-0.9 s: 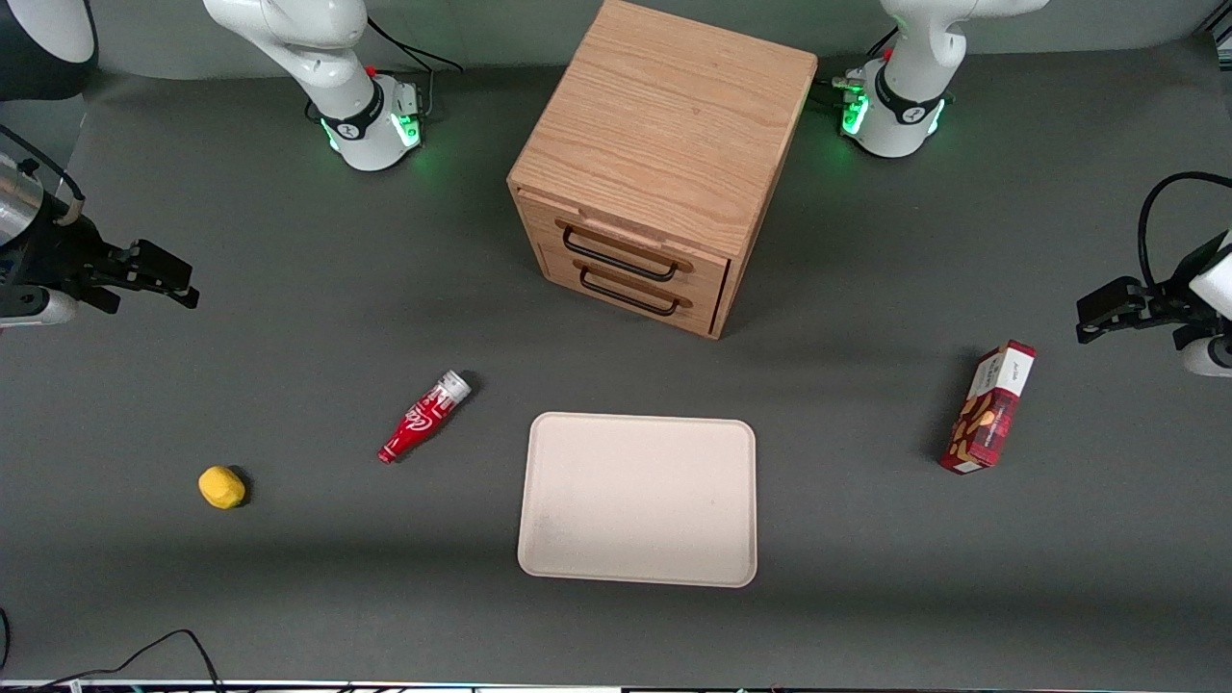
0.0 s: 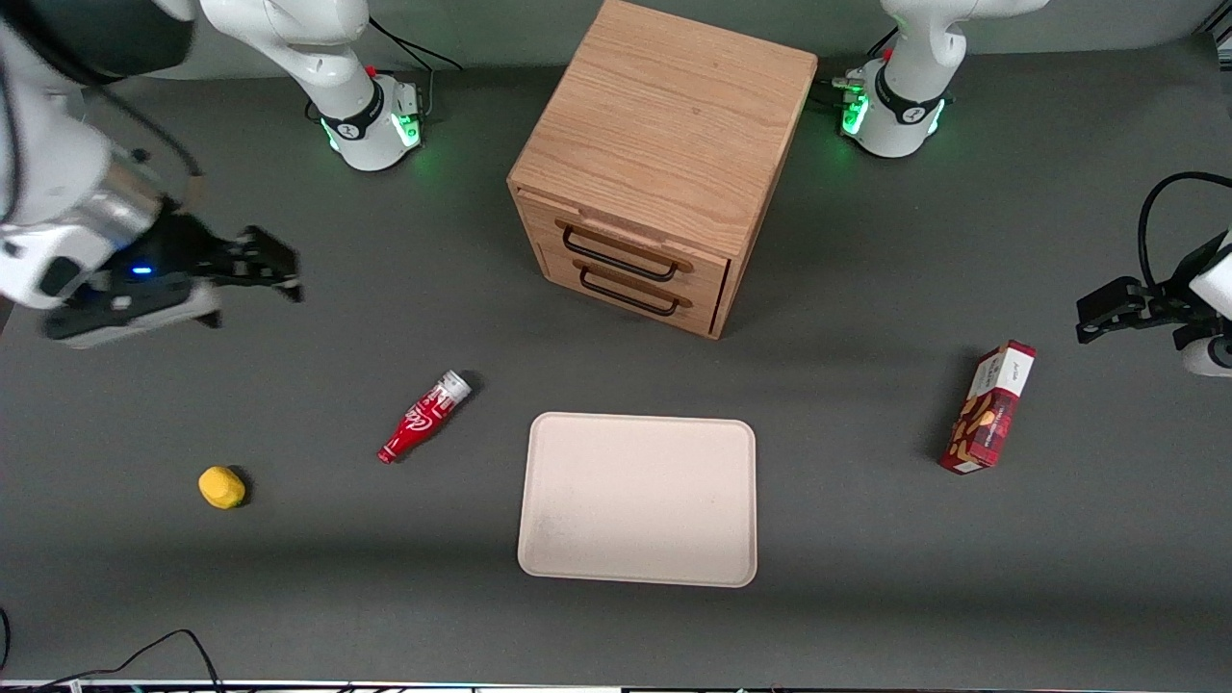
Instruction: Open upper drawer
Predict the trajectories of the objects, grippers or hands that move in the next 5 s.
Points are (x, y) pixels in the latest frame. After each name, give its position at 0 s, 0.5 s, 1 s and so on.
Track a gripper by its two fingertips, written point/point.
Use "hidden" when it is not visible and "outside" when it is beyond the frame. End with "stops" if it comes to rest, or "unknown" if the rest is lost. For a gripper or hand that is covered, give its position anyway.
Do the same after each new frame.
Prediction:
upper wooden drawer with black handle: (654, 167) (654, 167) (654, 167) (654, 167) (654, 167) (647, 186) (629, 226) (607, 275) (596, 299) (593, 306) (590, 313)
gripper: (223, 320)/(298, 296) (457, 308)/(513, 257) (573, 311)/(605, 255) (596, 320)/(621, 264) (602, 316)/(625, 260) (589, 335)/(608, 278) (559, 379)/(578, 320) (530, 440)/(551, 380) (510, 469)/(536, 408) (493, 481)/(522, 420) (409, 492)/(458, 428)

